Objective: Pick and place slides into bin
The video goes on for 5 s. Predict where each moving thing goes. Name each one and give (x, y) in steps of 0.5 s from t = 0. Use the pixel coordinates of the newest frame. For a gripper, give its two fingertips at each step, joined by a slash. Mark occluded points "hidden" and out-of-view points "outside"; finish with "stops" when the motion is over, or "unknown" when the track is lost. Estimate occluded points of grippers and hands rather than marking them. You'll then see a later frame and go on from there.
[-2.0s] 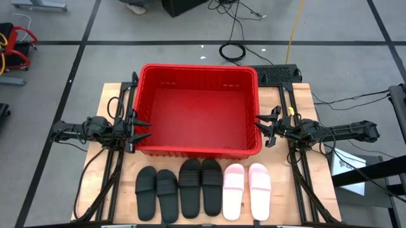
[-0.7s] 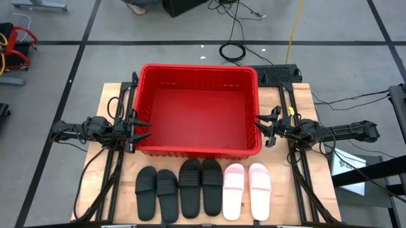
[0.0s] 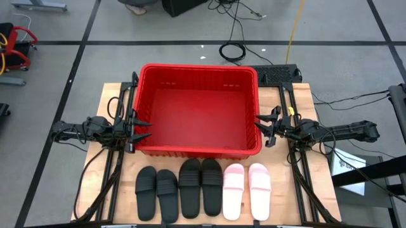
robot's left gripper: (151, 126)/(151, 134) (151, 126)/(151, 134) (151, 125)/(150, 134) (151, 125)/(150, 134) (147, 116)/(147, 124) (141, 111)/(141, 119) (138, 105)/(139, 114) (137, 104)/(138, 112) stops
robot's right gripper: (253, 124)/(255, 118) (253, 124)/(255, 118) (253, 124)/(255, 118) (253, 124)/(254, 118) (254, 126)/(255, 120) (256, 125)/(257, 119) (255, 129)/(255, 121) (252, 138)/(252, 129) (252, 150)/(252, 142) (253, 168)/(252, 161) (258, 181)/(257, 173)

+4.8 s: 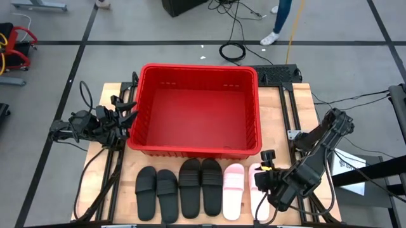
robot's right gripper: (256, 177)/(255, 169) (255, 192)/(254, 184) (259, 202)/(258, 195) (258, 191)/(257, 185) (259, 193)/(257, 187) (254, 199)/(252, 192) (256, 197)/(254, 190) (259, 191)/(258, 184) (255, 194)/(254, 187) (253, 202)/(251, 195) (249, 209)/(248, 202)

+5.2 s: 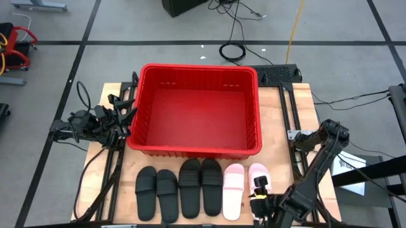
pink slide sandal: (259, 192) (260, 190) (260, 187) (261, 186) (261, 186) (265, 182) (272, 174) (273, 175) (273, 176) (273, 177) (271, 184)
robot's right gripper: (251, 206)/(249, 198) (259, 195)/(258, 188) (259, 191)/(258, 184) (256, 188)/(255, 181) (259, 181)/(258, 175) (264, 176)/(264, 170) (272, 171)/(272, 165) (276, 164)/(277, 162) (276, 163)/(276, 162) (273, 165)/(273, 165) (269, 171)/(269, 171)

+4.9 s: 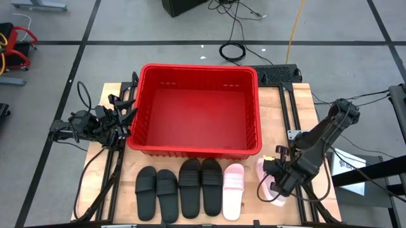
pink slide sandal: (271, 182) (268, 193) (265, 196) (255, 173) (246, 149) (236, 126) (234, 105) (233, 92) (235, 93) (234, 101) (234, 102)
robot's left gripper: (135, 101)/(137, 109) (135, 101)/(137, 109) (135, 101)/(137, 109) (135, 101)/(137, 109) (135, 101)/(137, 109) (135, 101)/(137, 109) (133, 99)/(136, 108) (129, 90)/(133, 97) (126, 77)/(131, 84) (130, 75)/(136, 82) (144, 76)/(150, 83)
robot's right gripper: (269, 169)/(269, 169) (263, 180)/(263, 180) (255, 185)/(255, 185) (246, 181)/(246, 181) (244, 153)/(244, 153) (239, 113)/(239, 113) (236, 92)/(236, 92) (238, 82)/(238, 82) (236, 82)/(236, 82) (234, 89)/(234, 89) (234, 90)/(234, 90)

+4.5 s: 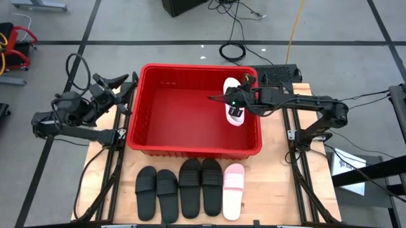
robot's left gripper: (130, 75)/(136, 82) (144, 76)/(150, 83) (146, 73)/(152, 80) (146, 73)/(152, 80) (147, 73)/(152, 80) (147, 73)/(152, 80) (147, 74)/(153, 81) (148, 75)/(153, 82) (148, 76)/(153, 82) (151, 79)/(155, 86) (156, 90)/(158, 98)
robot's right gripper: (234, 89)/(234, 89) (234, 90)/(234, 90) (234, 92)/(234, 92) (233, 94)/(233, 94) (233, 97)/(233, 97) (232, 98)/(233, 97) (233, 97)/(235, 93) (235, 100)/(236, 95) (233, 94)/(235, 89) (231, 88)/(234, 82) (227, 105)/(229, 99)

